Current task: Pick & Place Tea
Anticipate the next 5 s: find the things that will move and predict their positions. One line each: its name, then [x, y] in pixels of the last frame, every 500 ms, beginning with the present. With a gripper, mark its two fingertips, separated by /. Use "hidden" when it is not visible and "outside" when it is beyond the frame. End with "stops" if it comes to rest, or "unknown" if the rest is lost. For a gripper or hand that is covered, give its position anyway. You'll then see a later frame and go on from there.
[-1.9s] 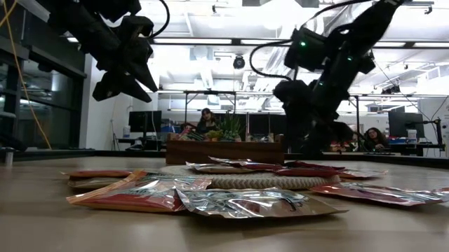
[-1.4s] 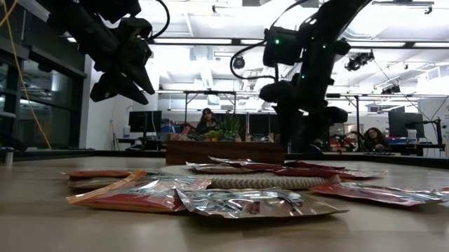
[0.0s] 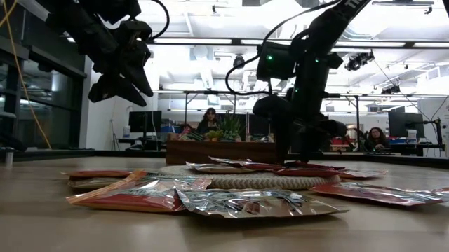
tan tea packet: hidden hidden hidden hidden hidden hidden hidden hidden hidden [284, 161] [259, 150]
robot's right gripper: [284, 172]/[303, 176] [292, 177]/[305, 178] [302, 179]/[304, 179] [301, 166]/[301, 166] [293, 140]/[293, 140] [301, 154]/[315, 159] [299, 166]/[325, 178] [288, 162]/[312, 175] [293, 166]/[306, 173] [294, 167]/[295, 168] [273, 152]/[273, 152]

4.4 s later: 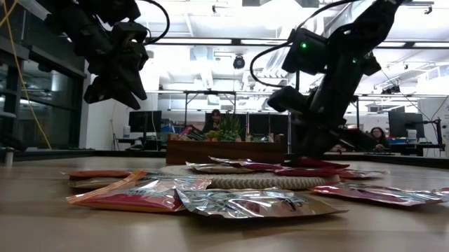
tan tea packet: [289, 163] [264, 152] [239, 141] [226, 120] [231, 57] [217, 6] hidden hidden hidden hidden hidden
robot's left gripper: [139, 108]/[145, 99] [139, 108]/[145, 99] [139, 108]/[145, 98] [148, 101]/[153, 91] [177, 67]/[180, 54] [199, 18]/[199, 3] outside outside outside outside outside
robot's right gripper: [297, 168]/[299, 169] [279, 157]/[279, 157] [249, 124]/[249, 124] [240, 96]/[240, 96] [246, 40]/[246, 40] outside outside outside outside outside outside

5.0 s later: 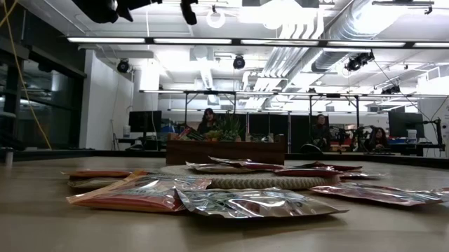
tan tea packet: hidden hidden hidden hidden hidden hidden hidden hidden hidden [225, 1] [233, 8]
robot's left gripper: outside outside outside outside outside outside outside outside outside outside [225, 6]/[225, 6]
robot's right gripper: outside outside outside outside outside outside outside outside outside outside outside/[239, 0]

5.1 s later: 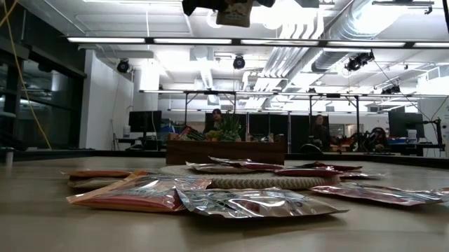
tan tea packet: [235, 9] [235, 8] [235, 12] [241, 20] [250, 33] [258, 71] [259, 112] [256, 122] [258, 126] [260, 131] [261, 132]
robot's left gripper: [225, 6]/[225, 6] [226, 5]/[226, 5] [223, 9]/[223, 7] [211, 15]/[214, 7] [167, 1]/outside [143, 5]/outside [134, 19]/[137, 6] stops
robot's right gripper: outside/[240, 1] outside/[242, 1] [240, 0]/[240, 1] [250, 13]/[250, 13] [256, 25]/[256, 25] [255, 65]/[255, 65] [261, 106]/[261, 106] [258, 110]/[258, 110] [258, 115]/[258, 115] [262, 122]/[262, 122] [262, 124]/[262, 124]

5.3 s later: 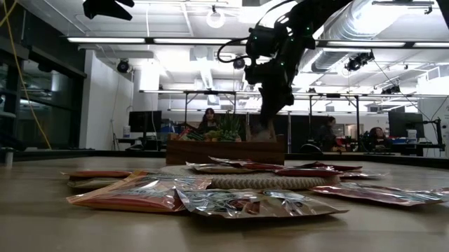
red tea packet: [247, 165] [247, 165] [247, 165] [247, 165] [247, 165] [247, 165] [247, 165] [246, 165] [246, 165] [244, 162] [239, 155]
orange and red tea packet: [140, 193] [140, 193] [140, 193] [140, 193] [140, 193] [140, 193] [140, 193] [139, 194] [138, 195] [135, 196] [131, 199]
tan tea packet: [254, 204] [254, 204] [254, 204] [254, 204] [254, 204] [254, 204] [254, 204] [254, 205] [255, 207] [255, 210] [256, 214]
red tea packet: [382, 194] [382, 194] [382, 194] [382, 194] [382, 194] [382, 194] [382, 194] [384, 194] [386, 195] [389, 196] [395, 197]
robot's left gripper: [132, 20]/[134, 7] [133, 18]/[133, 3] [133, 20]/[135, 5] [138, 28]/[140, 13] [151, 59]/[155, 40] [162, 77]/[168, 52] [176, 98]/[185, 71] [179, 104]/[189, 77] stops
robot's right gripper: [262, 123]/[263, 124] [258, 111]/[262, 116] [261, 73]/[263, 85] [263, 97]/[264, 111] [258, 116]/[258, 128] [252, 143]/[253, 152] [254, 154]/[253, 160] [247, 148]/[245, 153] [244, 161]/[241, 166] [250, 167]/[247, 169] [241, 159]/[241, 159]

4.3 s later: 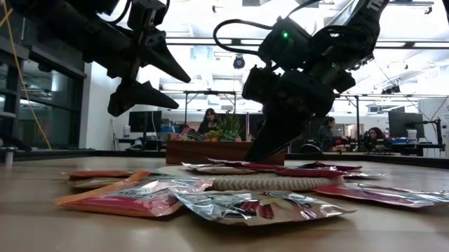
red tea packet: [246, 165] [241, 158] [237, 151] [229, 158] [225, 163] stops
orange and red tea packet: [137, 195] [132, 198] [128, 201] stops
tan tea packet: [255, 208] [256, 212] [256, 217] stops
red tea packet: [387, 195] [392, 197] [398, 198] stops
robot's left gripper: [179, 104]/[190, 78] [179, 104]/[191, 79] [190, 85]/[199, 55] [193, 80]/[202, 50] [190, 101]/[202, 72] [182, 147]/[202, 121] [187, 153]/[206, 129] [184, 156]/[204, 133] stops
robot's right gripper: [249, 164]/[245, 169] [248, 168]/[248, 168] [235, 134]/[235, 134] [235, 92]/[235, 92] [244, 103]/[244, 103] [240, 122]/[240, 122] [237, 128]/[238, 131] [233, 125]/[238, 140] [235, 144]/[246, 157] [224, 152]/[235, 167] [214, 140]/[224, 157]

